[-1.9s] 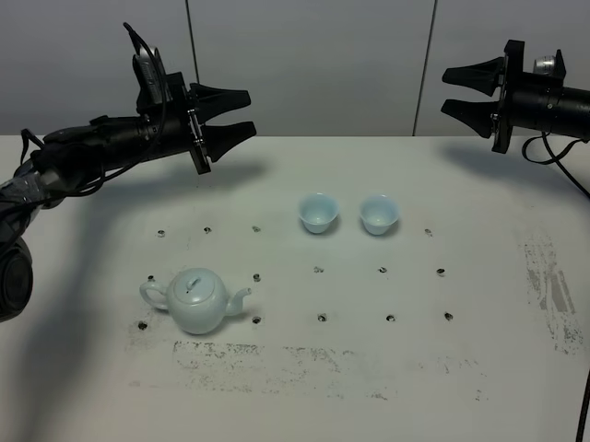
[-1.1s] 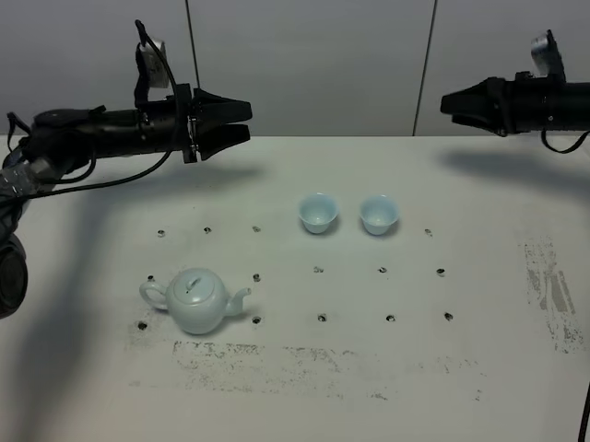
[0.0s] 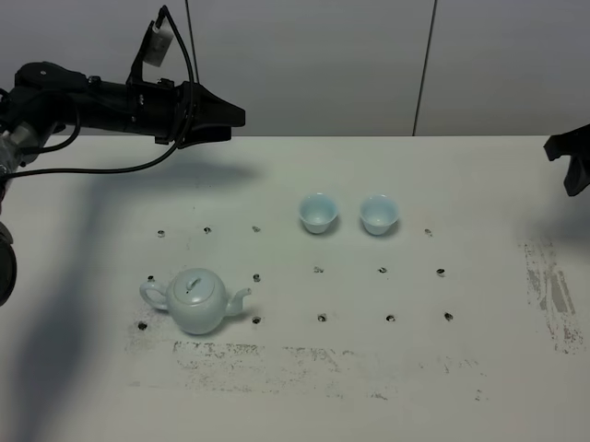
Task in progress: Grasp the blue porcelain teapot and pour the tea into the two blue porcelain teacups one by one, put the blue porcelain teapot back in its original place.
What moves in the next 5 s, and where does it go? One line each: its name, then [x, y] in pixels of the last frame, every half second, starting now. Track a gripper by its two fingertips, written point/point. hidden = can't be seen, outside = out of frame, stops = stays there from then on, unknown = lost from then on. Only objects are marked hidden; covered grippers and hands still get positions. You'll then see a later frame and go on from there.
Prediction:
left gripper: [244, 117]/[230, 134] [244, 120]/[230, 135] [244, 122]/[230, 135] [245, 116]/[233, 131] [230, 118]/[221, 134] [190, 129]/[188, 147] [134, 112]/[124, 129] [59, 151]/[44, 167] [81, 207]/[79, 227] [109, 219]/[111, 250] [137, 237]/[133, 273]

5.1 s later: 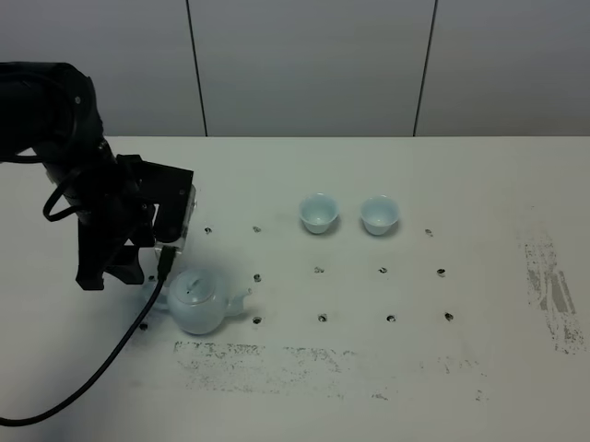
pale blue porcelain teapot: [196, 300] [196, 300] [197, 300] [201, 300] [204, 300] [215, 288] [250, 210] [293, 151] [312, 151] [317, 153] [314, 149]
left gripper: [144, 243]/[139, 280] [153, 260]/[145, 295] [162, 273]/[153, 303] [168, 284]/[165, 303] [168, 288]/[167, 296] [179, 275]/[178, 282] [212, 206]/[211, 213] [259, 142]/[258, 150] [282, 138]/[279, 145] [290, 135]/[286, 141] [288, 129]/[285, 135]

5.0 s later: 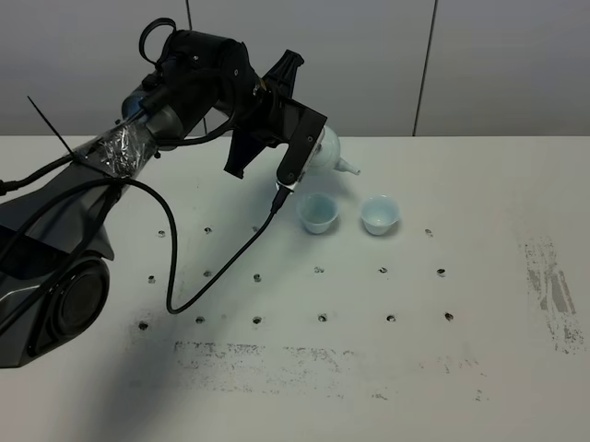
pale blue porcelain teapot: [314, 149] [312, 148] [324, 150] [333, 150] [337, 149] [339, 151] [346, 157] [354, 160] [356, 158] [356, 154] [355, 151]
left gripper: [289, 129]/[285, 135] [286, 127]/[283, 134] [300, 127]/[296, 134] [311, 125]/[308, 132] [316, 123]/[312, 130] [319, 124]/[316, 131] [328, 129]/[325, 135] [338, 130]/[335, 137] [342, 128]/[340, 134] [343, 124]/[341, 130] [344, 120]/[342, 127]

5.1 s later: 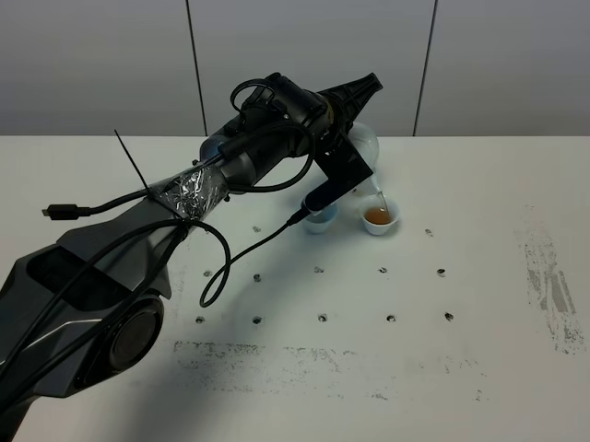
pale blue porcelain teapot: [355, 150] [359, 148] [358, 146] [358, 150] [359, 143] [354, 151] [348, 143] [353, 151] [357, 203] [371, 237] [393, 243]
left gripper: [344, 120]/[342, 126] [348, 118]/[346, 124] [348, 116]/[346, 122] [347, 119]/[346, 126] [343, 113]/[341, 120] [335, 122]/[332, 129] [321, 122]/[319, 129] [320, 140]/[319, 147] [321, 202]/[325, 210] [339, 240]/[344, 247] [362, 247]/[367, 253]

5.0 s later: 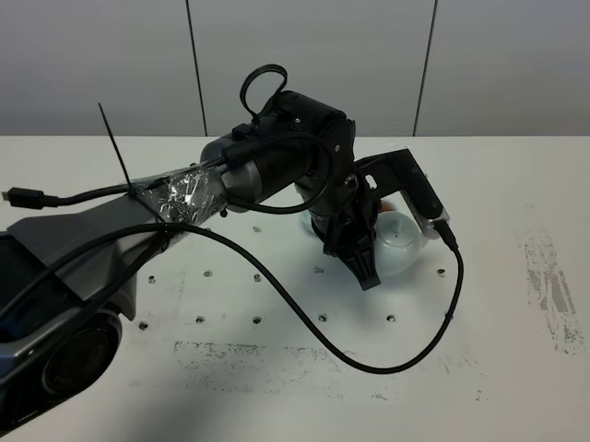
pale blue porcelain teapot: [393, 243] [392, 243] [325, 158] [224, 145] [251, 154] [264, 157] [272, 157] [277, 156] [282, 156] [283, 154] [288, 155]
left gripper: [362, 247]/[367, 253] [361, 247]/[366, 253] [291, 158]/[295, 166] [191, 138]/[191, 145] [219, 139]/[218, 146] [237, 138]/[234, 145] [248, 135]/[244, 141] [255, 130]/[251, 137] [263, 128]/[260, 135] [267, 126]/[263, 133] [275, 125]/[272, 131]

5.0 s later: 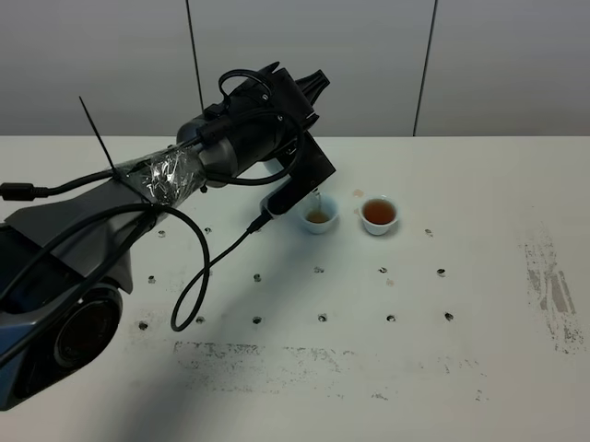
pale blue porcelain teapot: [288, 155] [291, 153] [292, 152] [295, 151] [299, 151] [301, 154] [301, 155] [296, 153] [289, 151] [282, 150] [277, 157]
left gripper: [275, 125]/[271, 132] [281, 123]/[278, 129] [284, 120]/[282, 127] [290, 120]/[287, 126] [295, 120]/[293, 127] [298, 123]/[295, 129] [299, 124]/[297, 130] [287, 126]/[284, 132] [270, 127]/[266, 134] [253, 134]/[250, 140] [242, 150]/[242, 157]

